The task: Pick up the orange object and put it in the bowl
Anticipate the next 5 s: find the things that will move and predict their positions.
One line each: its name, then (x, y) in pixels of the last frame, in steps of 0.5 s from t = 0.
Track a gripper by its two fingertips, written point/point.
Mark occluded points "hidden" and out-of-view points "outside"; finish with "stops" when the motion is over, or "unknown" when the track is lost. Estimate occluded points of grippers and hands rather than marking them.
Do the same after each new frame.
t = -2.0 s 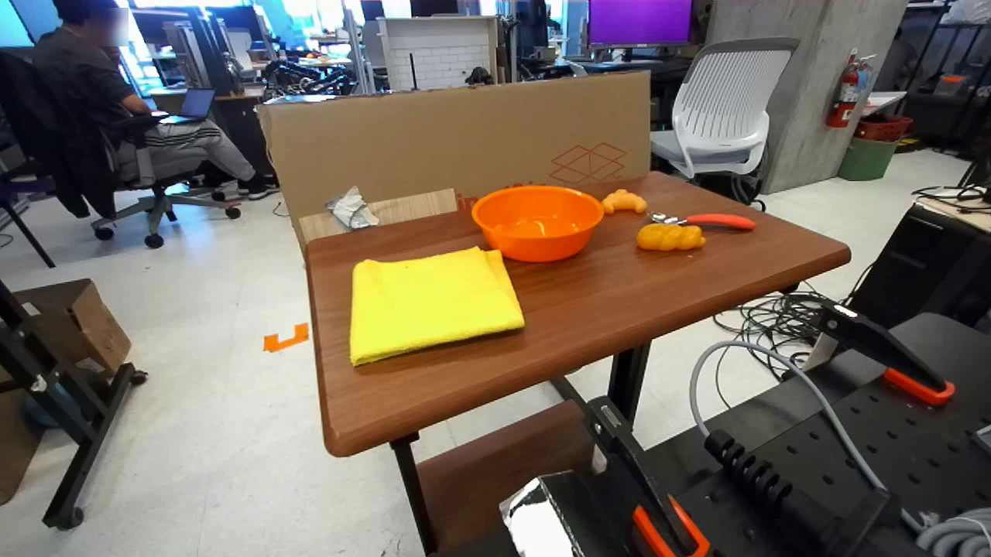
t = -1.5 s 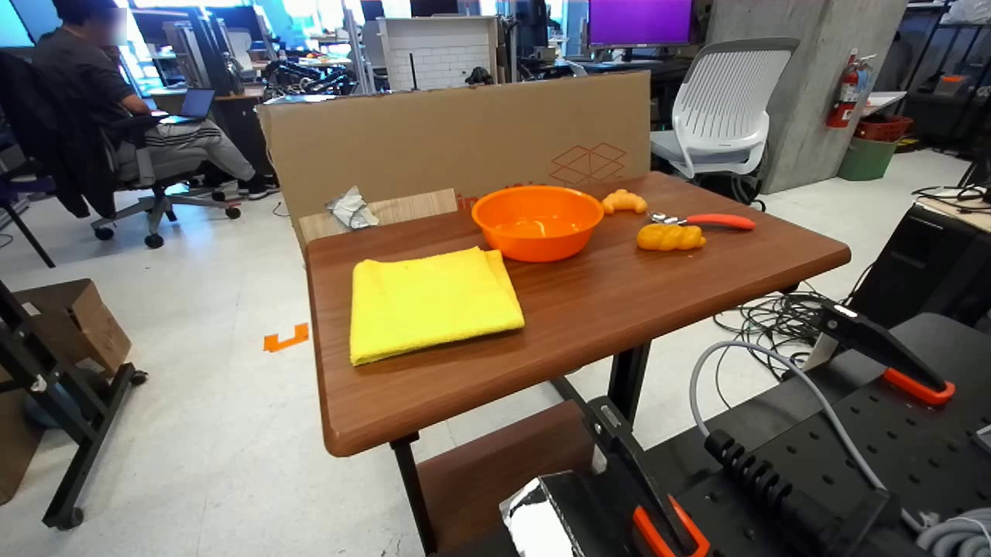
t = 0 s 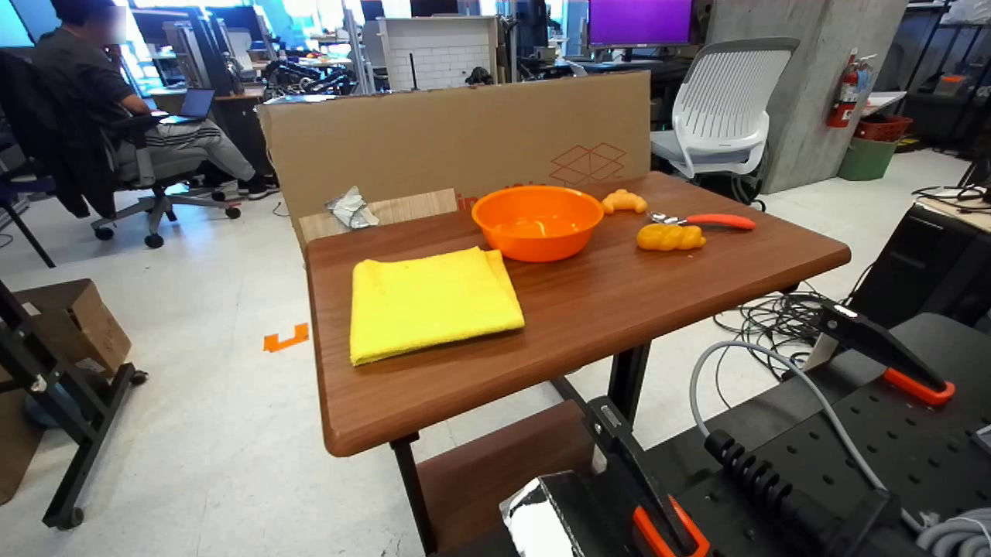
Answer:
gripper: outside outside outside (761, 6)/(660, 23) (789, 33)/(738, 72) (757, 78)/(751, 112) (729, 142)/(753, 170) (747, 172)/(780, 196) (720, 192)/(750, 217) (679, 220)/(703, 245) (657, 224)/(676, 249)

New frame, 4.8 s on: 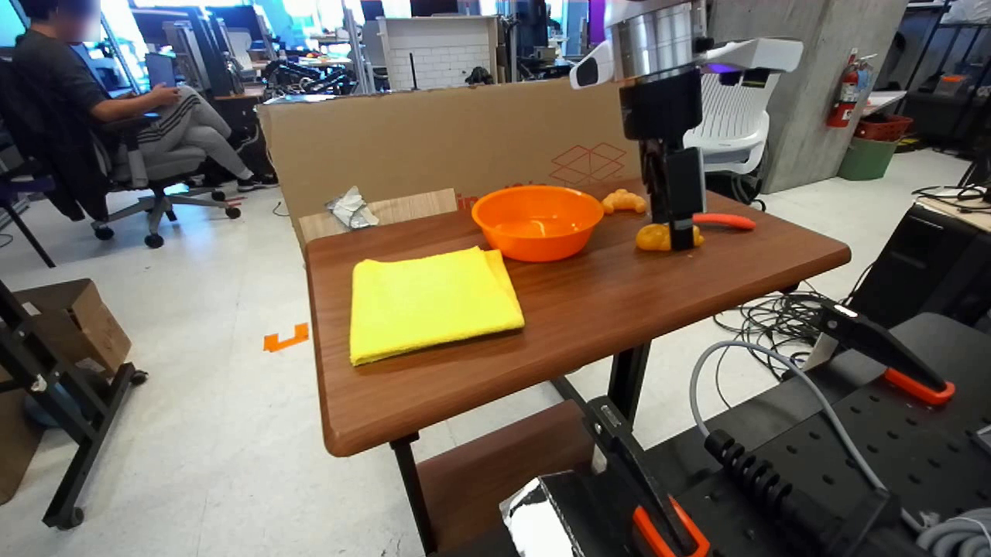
orange braided toy bread: (671, 237) (670, 237) (669, 237) (667, 235) (670, 231) (659, 208) (643, 177) (627, 146) (605, 155) (584, 167) (567, 184)
gripper: (662, 223)/(683, 249) (652, 224)/(670, 249) (647, 235)/(659, 254) (645, 237)/(652, 248) (646, 235)/(653, 247) (649, 209)/(656, 220) (640, 162)/(645, 173) (604, 144)/(607, 155) (565, 137)/(565, 148) (550, 159)/(547, 169) (550, 183)/(546, 193)

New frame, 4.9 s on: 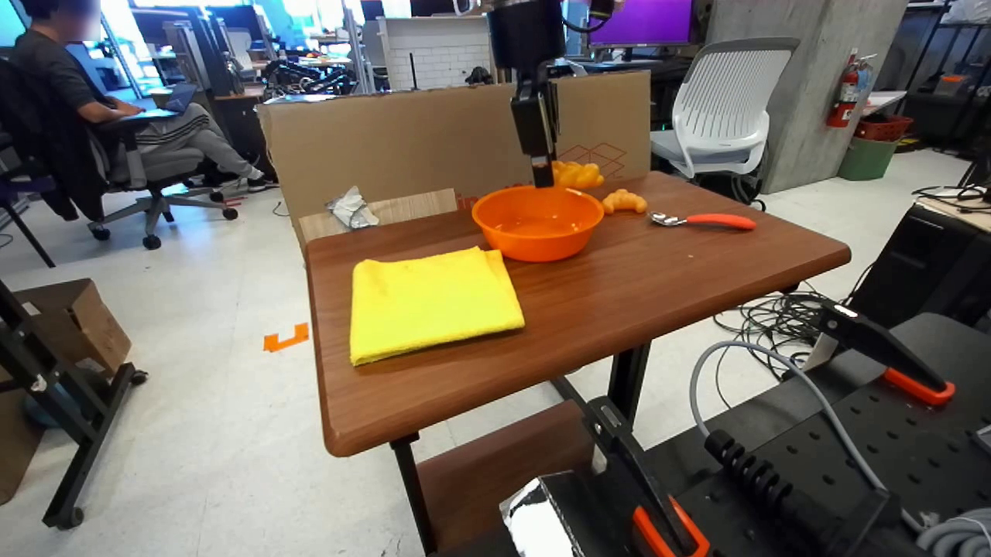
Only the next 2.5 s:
orange braided toy bread: (568, 176) (561, 204) (552, 221) stops
gripper: (551, 176)/(547, 186) (546, 204)/(541, 214) (537, 227)/(530, 238) (540, 221)/(531, 236) (542, 207)/(527, 231) (538, 194)/(523, 218)

